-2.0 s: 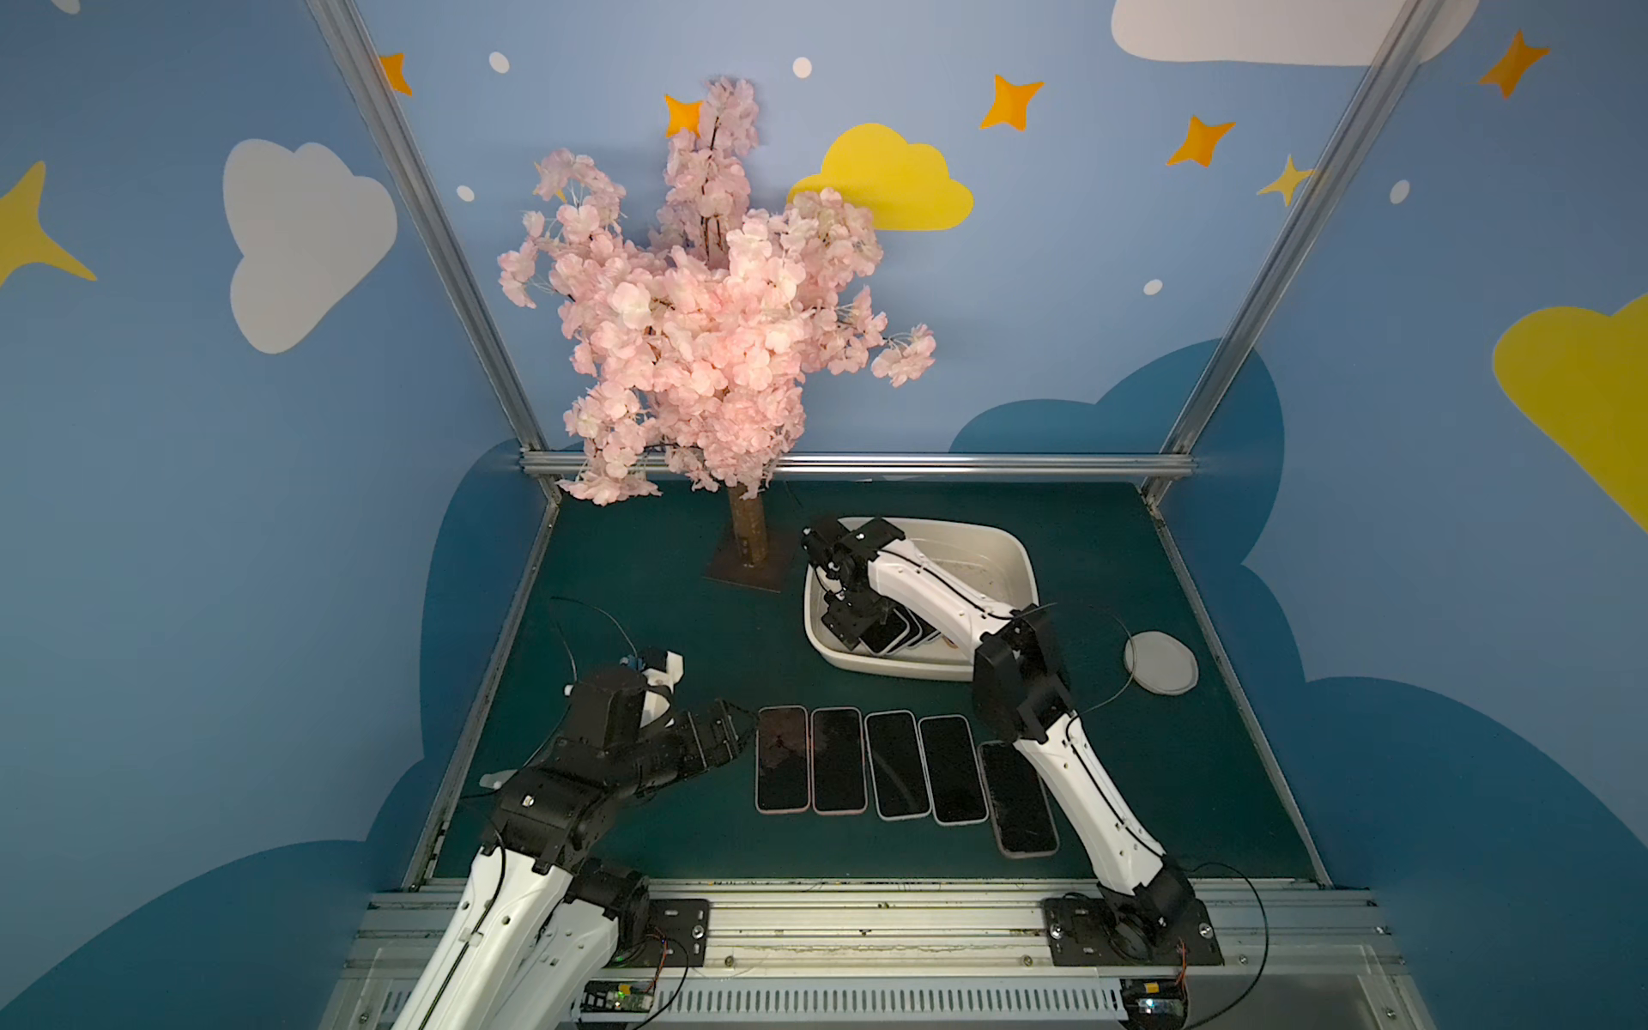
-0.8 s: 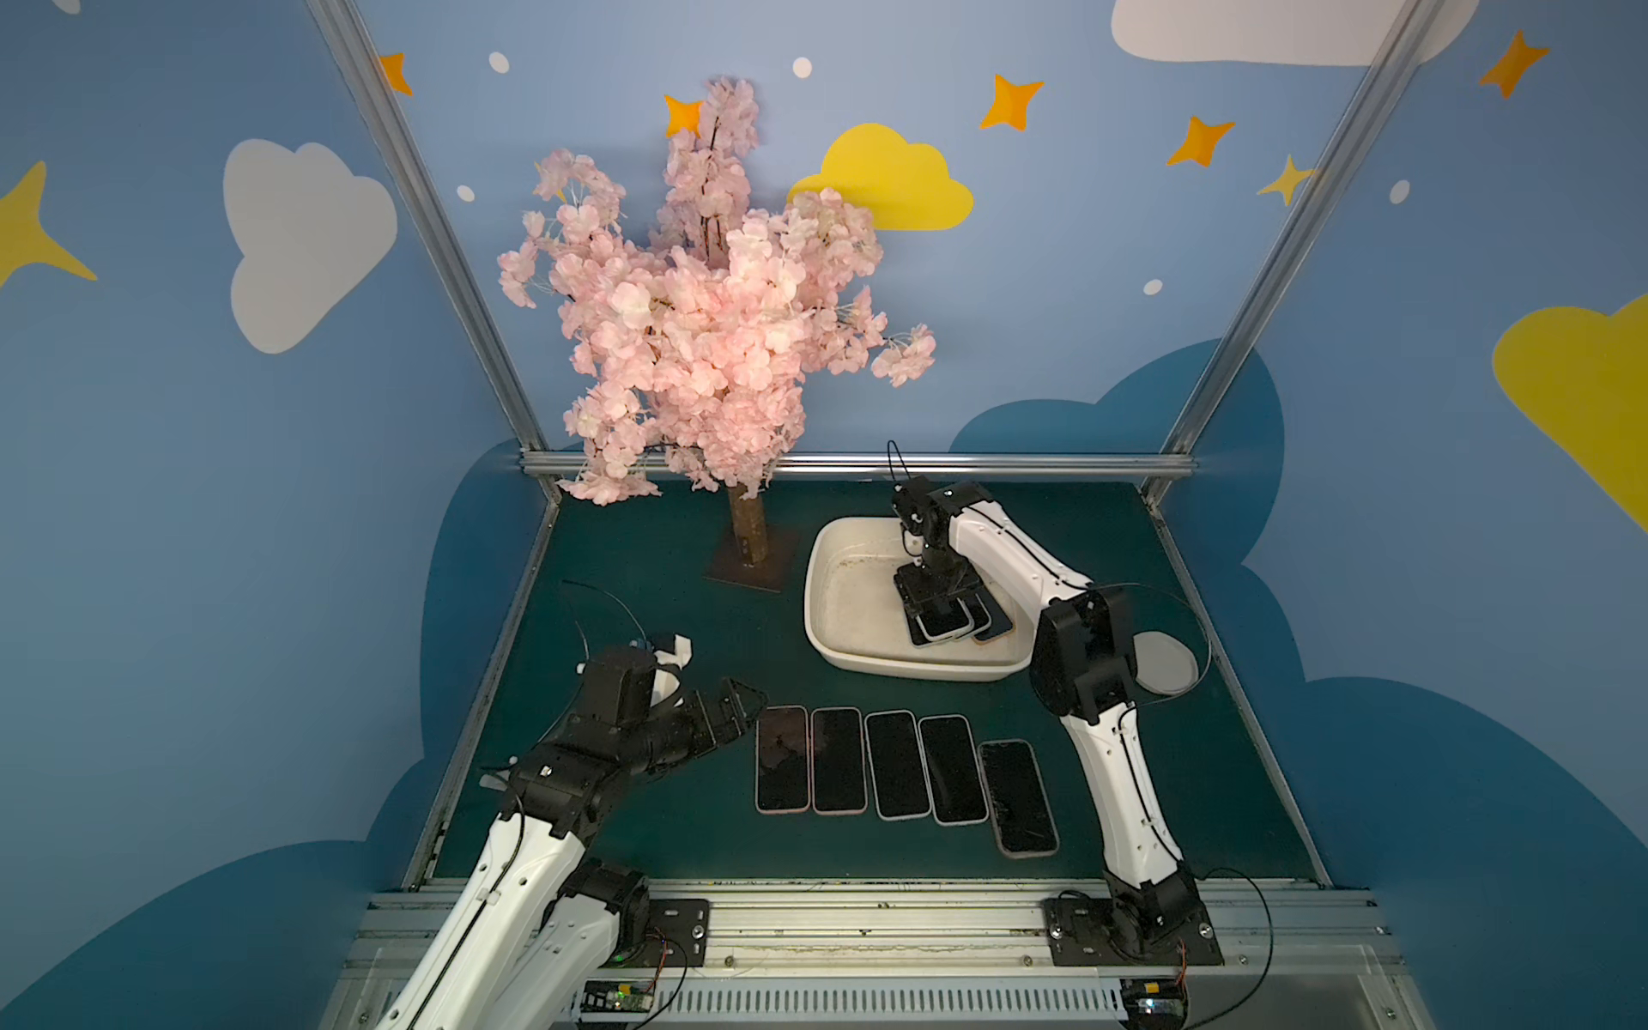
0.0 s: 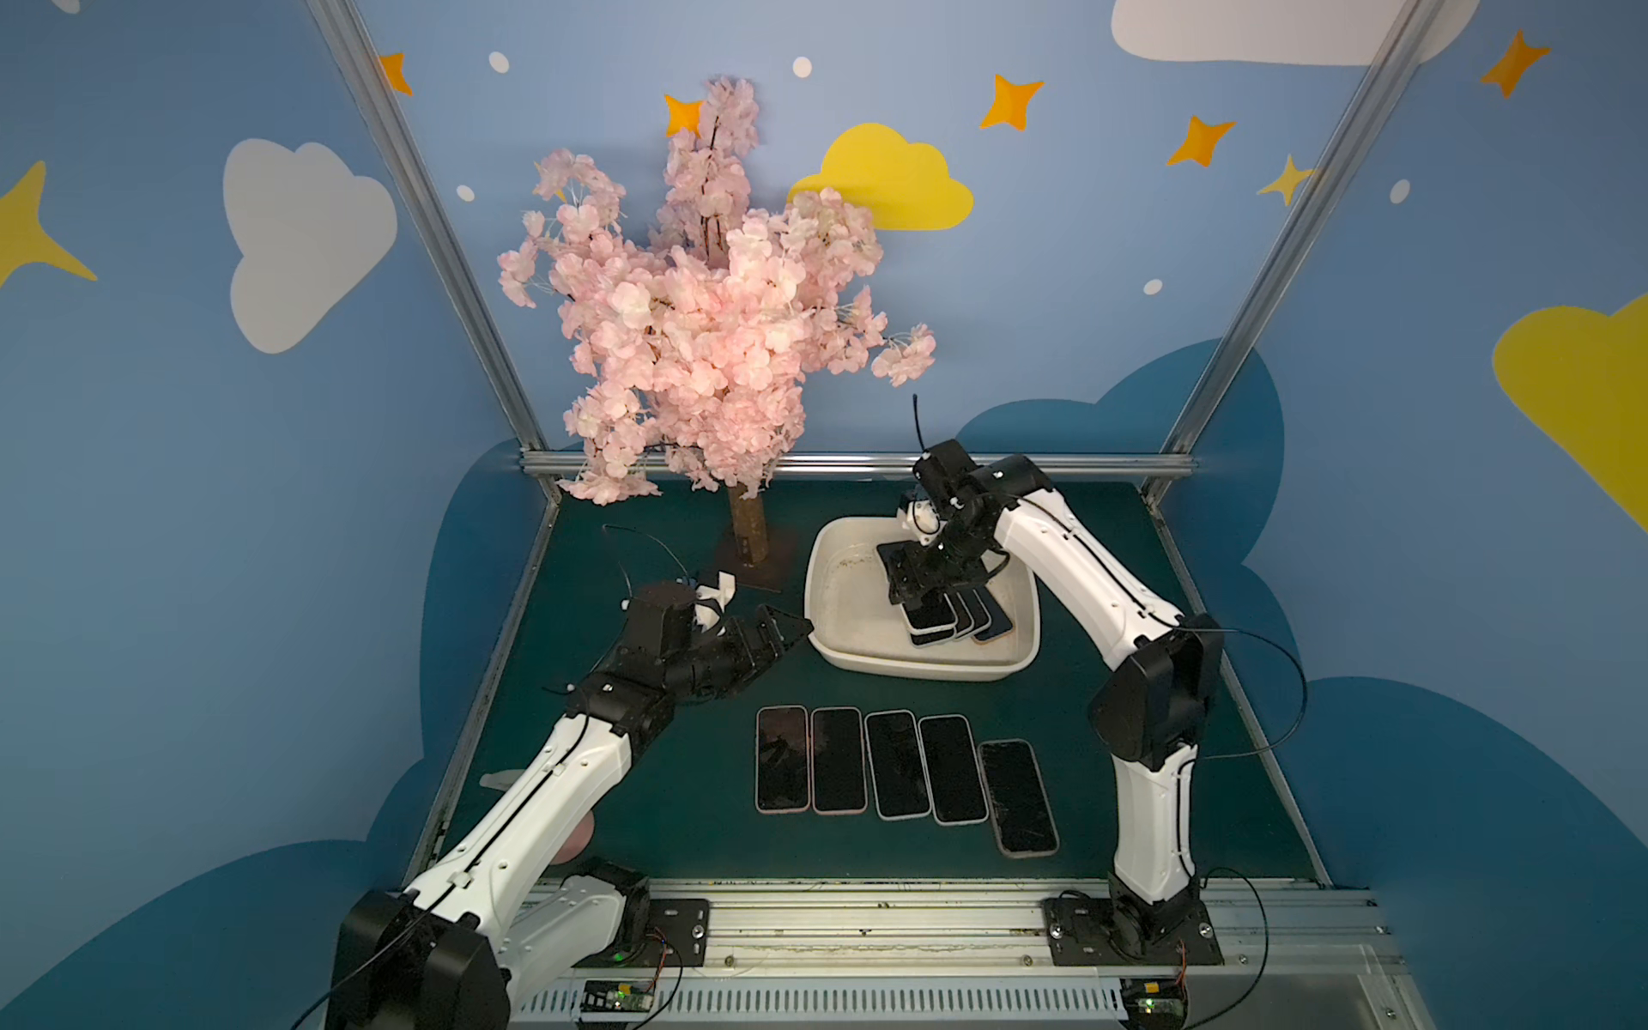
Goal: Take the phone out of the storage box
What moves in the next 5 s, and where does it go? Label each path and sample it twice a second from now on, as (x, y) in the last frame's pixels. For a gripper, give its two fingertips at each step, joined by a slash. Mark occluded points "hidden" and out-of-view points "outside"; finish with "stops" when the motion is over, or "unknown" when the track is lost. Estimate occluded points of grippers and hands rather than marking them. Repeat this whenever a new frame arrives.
black phone with pale pink case: (922, 595) (847, 647) (825, 653) (806, 660) (766, 661) (764, 656) (773, 651) (779, 660) stops
left gripper: (811, 626)/(793, 646) (814, 604)/(801, 629) (814, 610)/(802, 633) (795, 620)/(790, 635) (760, 628)/(757, 641) (760, 628)/(758, 641) (765, 626)/(762, 639) (773, 630)/(769, 643) (775, 619)/(761, 654) (777, 613)/(755, 659) (787, 630)/(763, 673)
right gripper: (894, 600)/(937, 582) (817, 645)/(851, 627) (797, 650)/(835, 634) (798, 646)/(838, 634) (834, 614)/(890, 616) (860, 616)/(916, 618) (896, 605)/(953, 618) (915, 597)/(970, 618) (931, 596)/(981, 623) (947, 598)/(991, 628) (950, 600)/(994, 631)

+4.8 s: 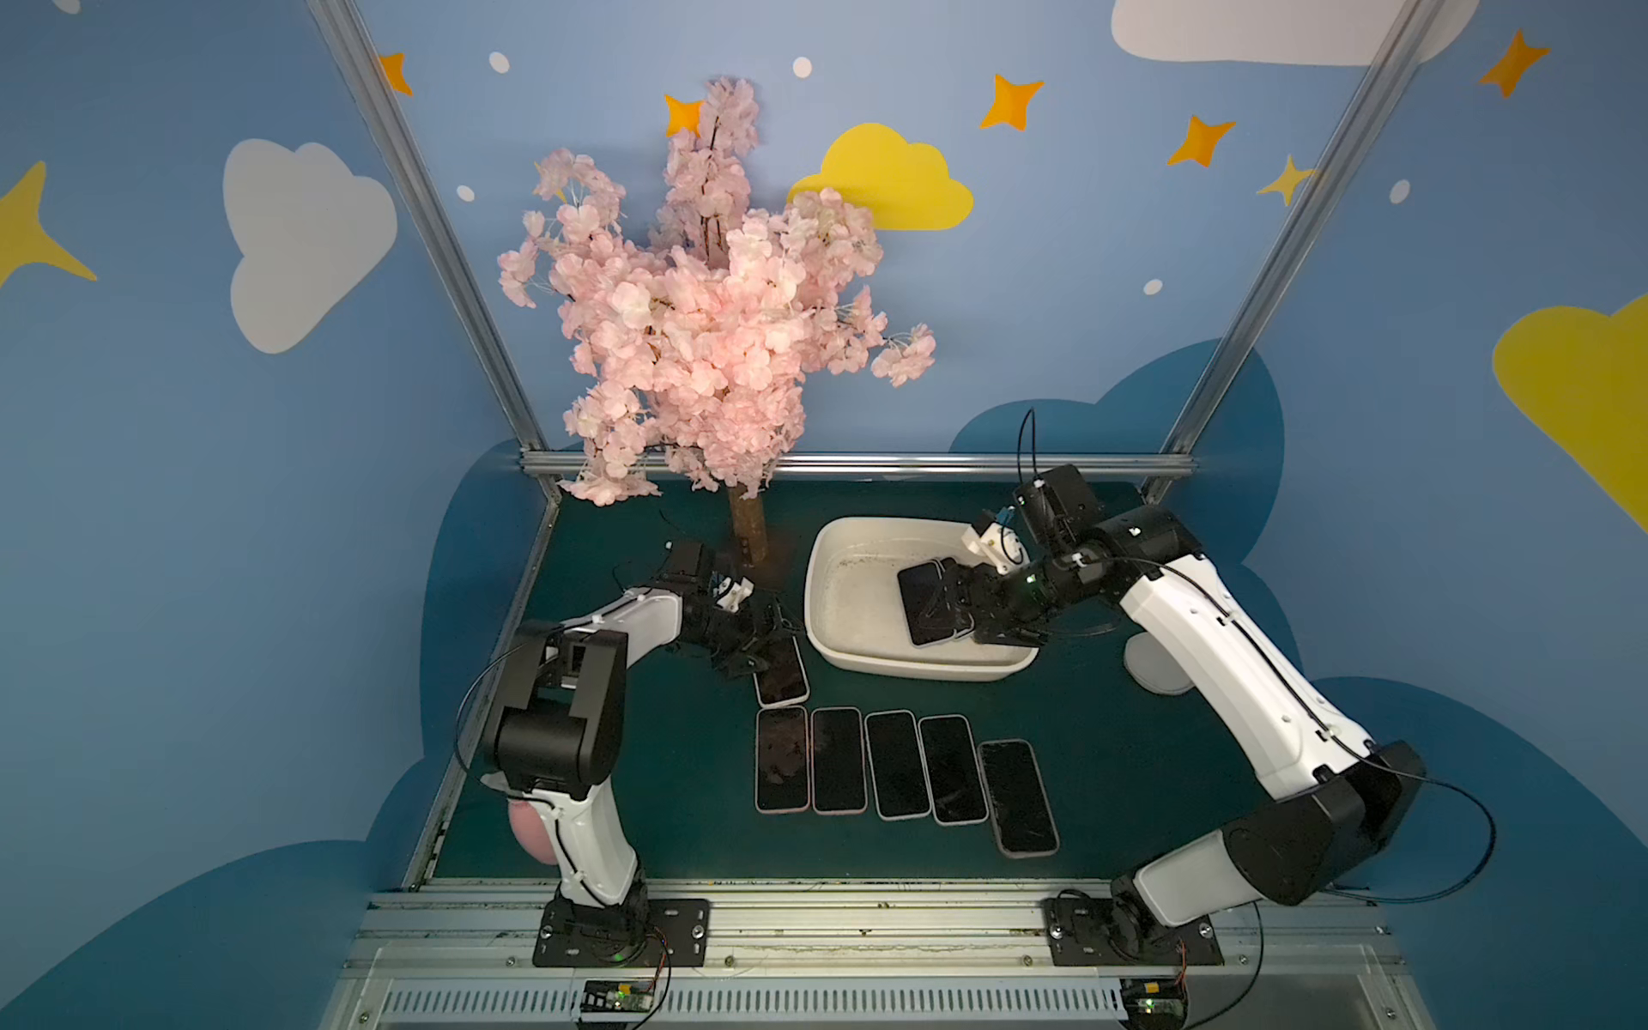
left gripper: (791, 626)/(767, 667) (782, 637)/(757, 683) (774, 649)/(746, 700) (774, 644)/(748, 695) (773, 631)/(752, 682) (767, 658)/(749, 708) (762, 680)/(747, 729) (770, 680)/(752, 731) stops
right gripper: (950, 600)/(994, 631) (950, 600)/(994, 631) (950, 600)/(994, 631) (948, 597)/(993, 627) (942, 590)/(989, 618) (911, 608)/(954, 608) (886, 623)/(927, 600) (883, 626)/(924, 603) (885, 629)/(926, 604) (891, 629)/(933, 604) (901, 618)/(945, 597)

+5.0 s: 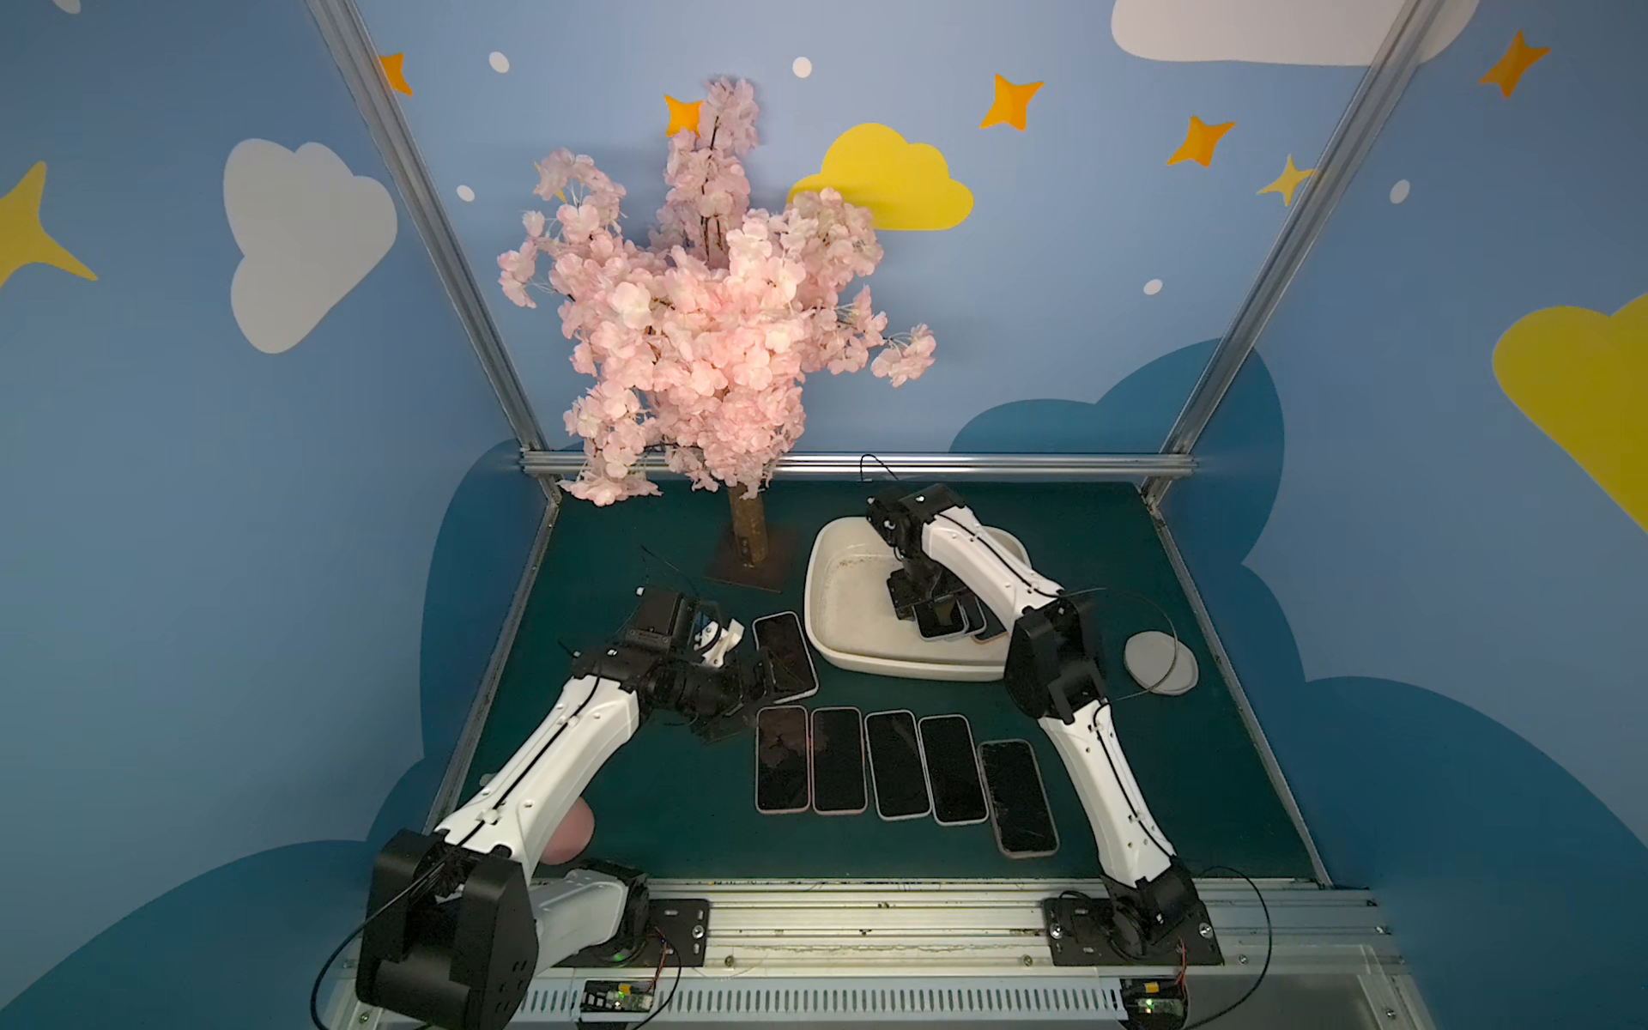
black phone with light case: (937, 600) (910, 603) (891, 605) (888, 605) (881, 605) (870, 603) (867, 603) (868, 603) (868, 603) (870, 604) (877, 589)
right gripper: (901, 618)/(945, 597) (886, 612)/(931, 593) (857, 626)/(901, 603) (873, 608)/(919, 592) (857, 610)/(906, 597) (846, 607)/(895, 596) (837, 600)/(894, 598) (834, 600)/(896, 602) (834, 606)/(896, 604) (839, 609)/(897, 606) (850, 590)/(902, 588)

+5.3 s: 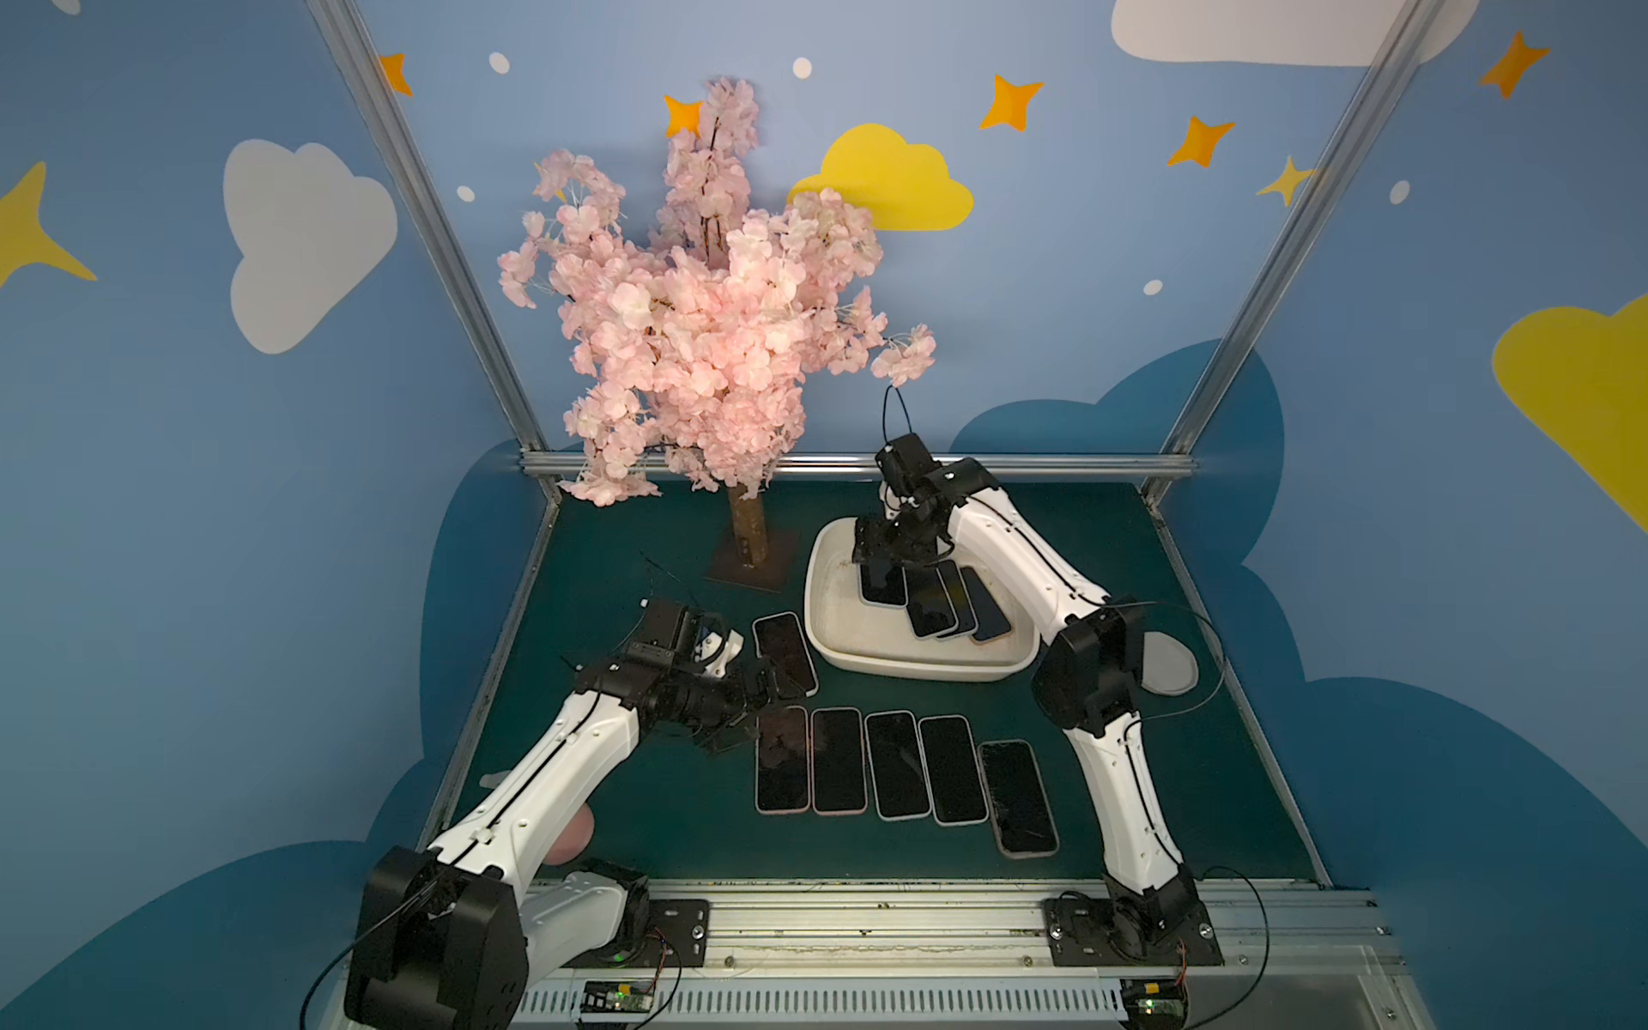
black phone with light case: (883, 564) (1023, 630) (1065, 686) (1071, 696) (1069, 680) (1069, 680) (1069, 680) hidden (1069, 680) stops
left gripper: (780, 680)/(760, 731) (814, 660)/(792, 710) (846, 663)/(813, 699) (850, 661)/(815, 689) (843, 655)/(810, 684) (845, 654)/(812, 686) (822, 670)/(795, 711) (775, 663)/(761, 712) stops
right gripper: (857, 559)/(906, 559) (995, 612)/(1048, 621) (1038, 661)/(1094, 673) (1043, 670)/(1100, 682) (1043, 650)/(1103, 662) (1031, 630)/(1094, 648) (953, 582)/(995, 594) (884, 615)/(927, 592) stops

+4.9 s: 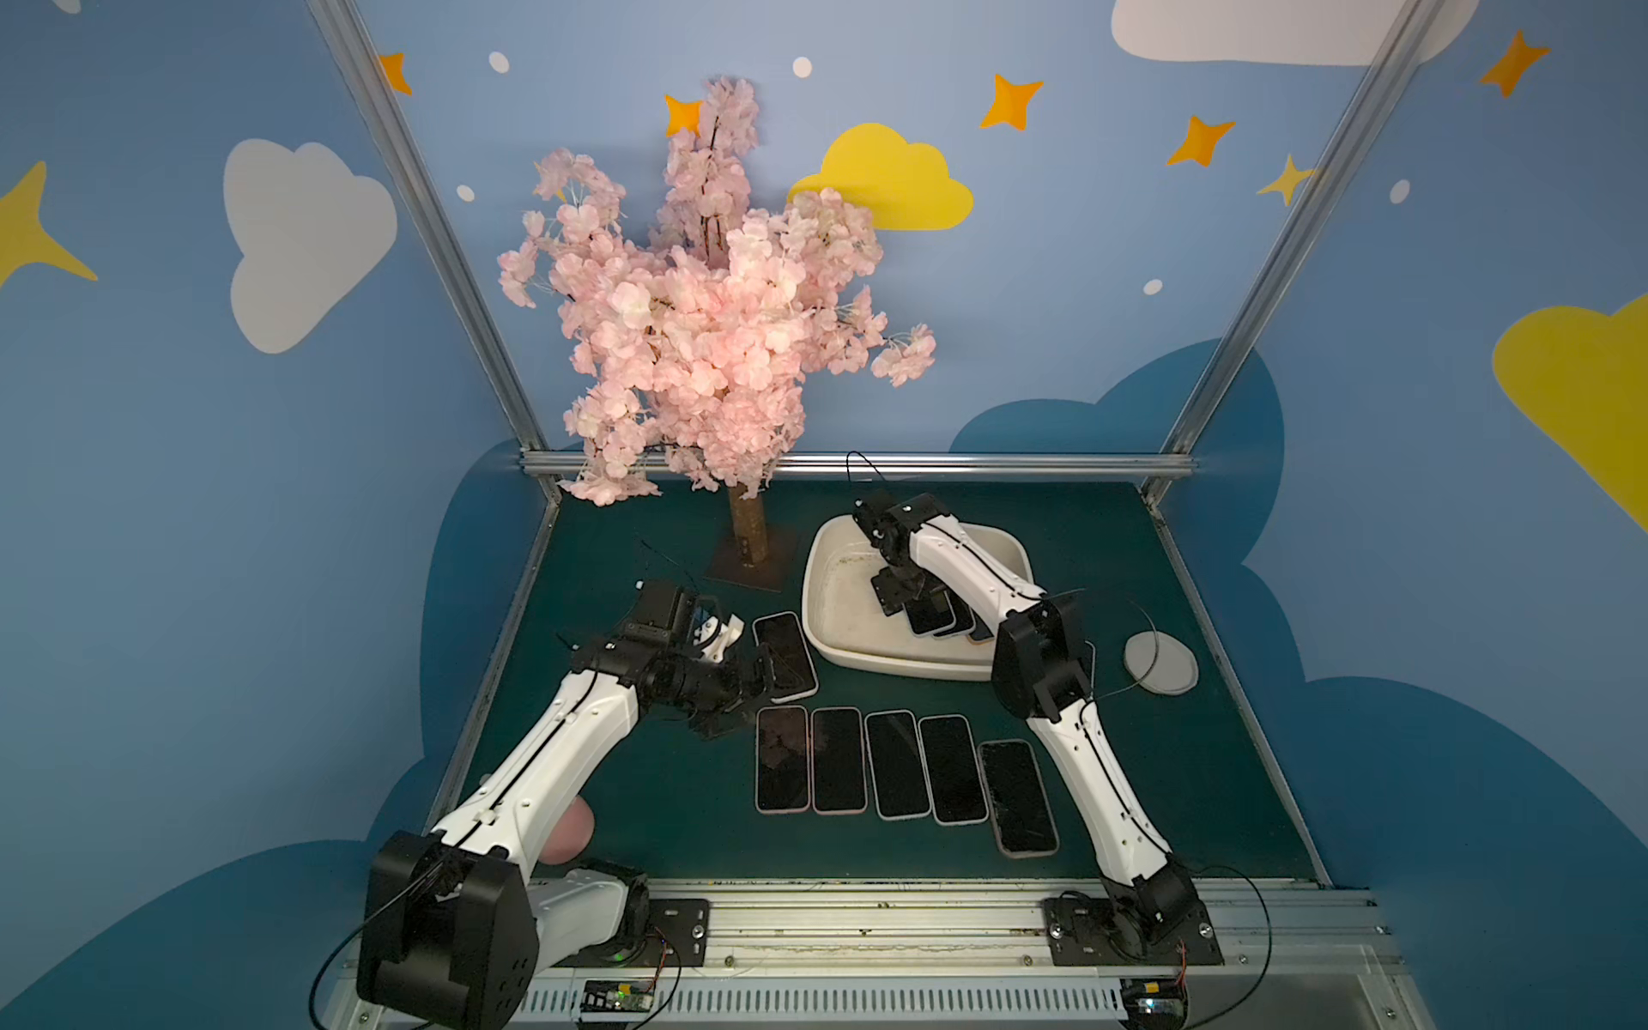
black phone with light case: (927, 597) (927, 597) (927, 597) (927, 597) (927, 596) (928, 592) (930, 592) (930, 592) (919, 594) (892, 597) (886, 597)

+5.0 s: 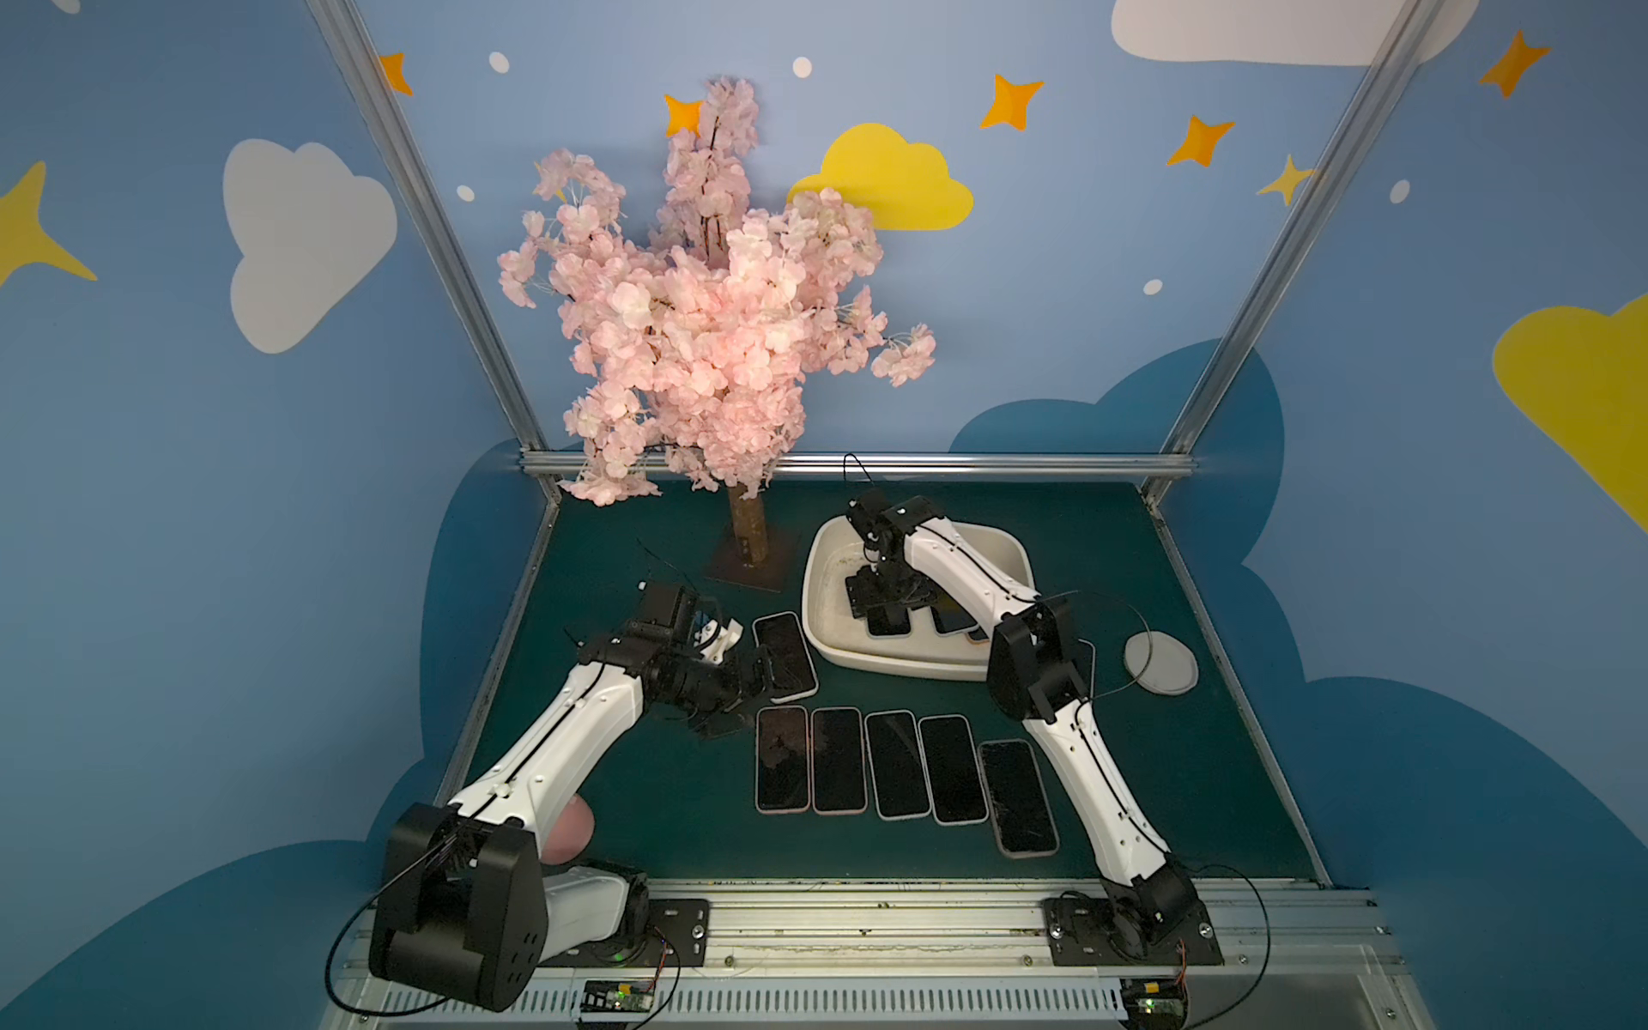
black phone with light case: (886, 597) (888, 597) (895, 592) (903, 586) (906, 581) (889, 584) (859, 608) (847, 618) (836, 628) (826, 636) (822, 638)
left gripper: (775, 669)/(754, 718) (775, 669)/(754, 718) (777, 667)/(758, 716) (779, 664)/(762, 713) (795, 644)/(777, 692) (839, 593)/(815, 640) (842, 592)/(821, 640) (832, 600)/(812, 644) (824, 602)/(806, 646) (818, 604)/(804, 644) (812, 614)/(806, 632)
right gripper: (855, 615)/(914, 600) (862, 613)/(912, 600) (871, 604)/(918, 591) (881, 594)/(925, 581) (885, 584)/(926, 572) (866, 585)/(908, 578) (835, 615)/(880, 613) (821, 624)/(867, 624) (810, 635)/(856, 635) stops

